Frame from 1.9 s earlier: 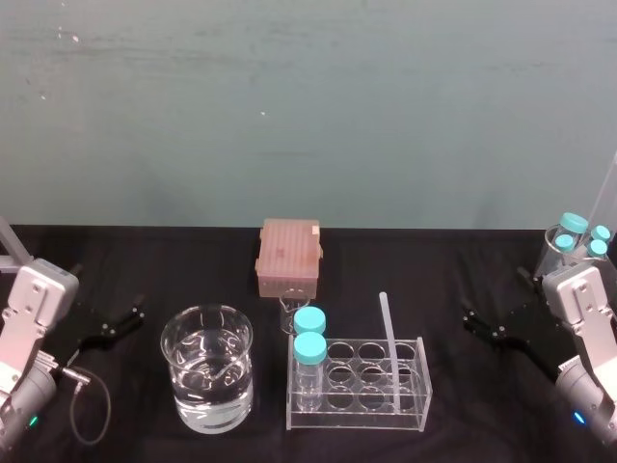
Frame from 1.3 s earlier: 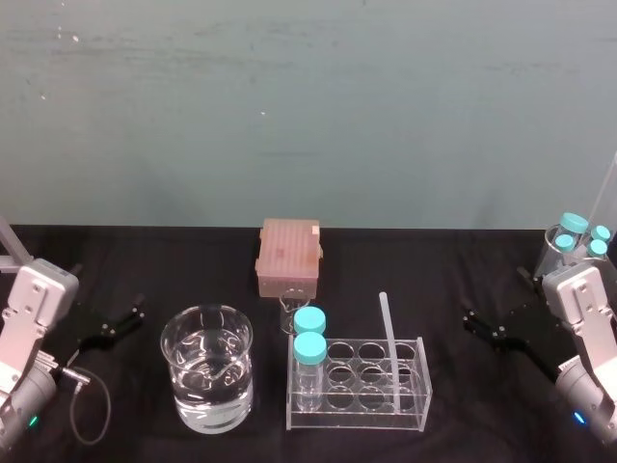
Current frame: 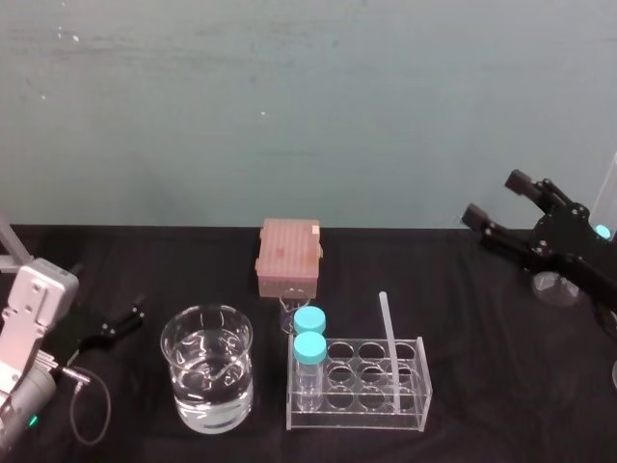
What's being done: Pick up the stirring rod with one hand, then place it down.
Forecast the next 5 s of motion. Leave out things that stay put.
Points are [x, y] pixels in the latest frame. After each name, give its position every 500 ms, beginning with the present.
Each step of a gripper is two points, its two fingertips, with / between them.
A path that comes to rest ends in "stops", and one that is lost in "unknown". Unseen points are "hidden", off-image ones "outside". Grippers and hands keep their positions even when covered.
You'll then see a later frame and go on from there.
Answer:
white translucent stirring rod: [392, 353] [392, 353] [392, 353] [392, 353] [392, 353] [392, 353] [392, 353] [393, 352] [394, 349] [396, 335] [413, 268]
robot's right gripper: [466, 207]/[507, 177] [425, 306]/[446, 257] [386, 342]/[411, 295] [374, 344]/[402, 299] [368, 346]/[396, 301] [366, 345]/[395, 301] [370, 337]/[390, 307] [380, 327]/[386, 317] [384, 325]/[387, 321] [390, 309]/[393, 305] [414, 237]/[417, 233]

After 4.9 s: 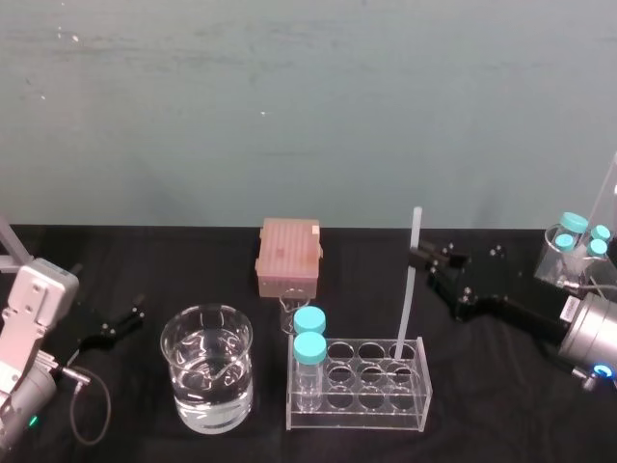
white translucent stirring rod: [410, 284] [424, 205] [422, 192] [420, 178] [418, 170] stops
robot's right gripper: [410, 251]/[413, 247] [425, 167]/[429, 164] [416, 129]/[420, 127] [418, 136]/[422, 134] stops

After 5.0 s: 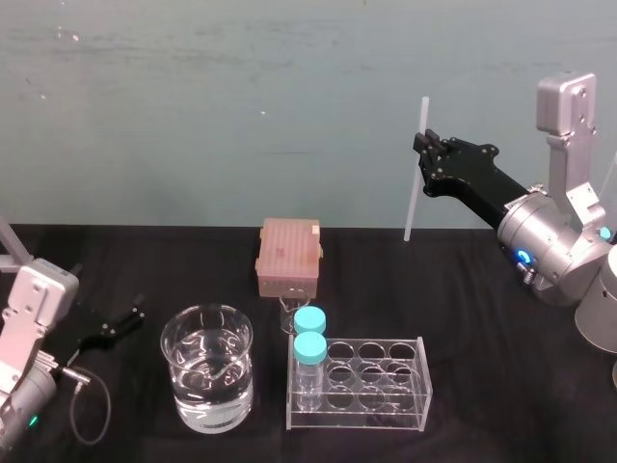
white translucent stirring rod: [417, 169] [417, 168] [432, 192] [442, 219] [431, 252] [420, 285] [412, 309] [406, 321] [399, 331] [397, 337] [398, 341]
robot's right gripper: [417, 136]/[422, 134] [417, 135]/[422, 133] [419, 104]/[423, 102] [445, 185]/[449, 183] [420, 236]/[422, 232] [413, 260]/[415, 257] [410, 273]/[412, 270] [401, 287]/[403, 284] [394, 300]/[396, 296] [391, 304]/[393, 300] [392, 312]/[394, 309]

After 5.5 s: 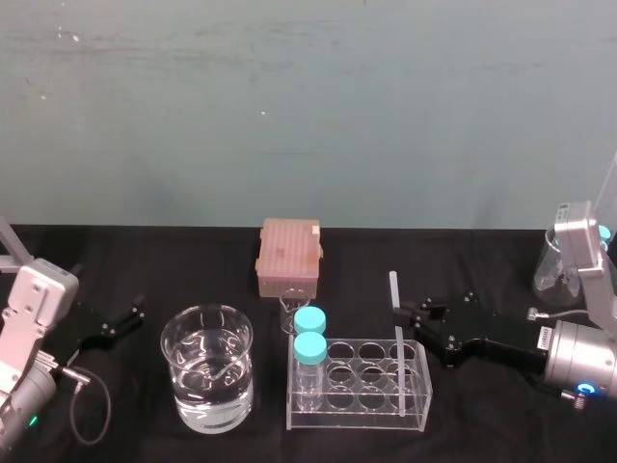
white translucent stirring rod: [399, 344] [396, 346] [394, 348] [391, 349] [387, 351] stops
robot's right gripper: [393, 312]/[395, 309] [393, 312]/[395, 308] [389, 314]/[394, 306] [381, 323]/[396, 296] [378, 331]/[401, 289] [378, 237]/[404, 198] [420, 124]/[476, 107] [420, 189]/[475, 174] stops

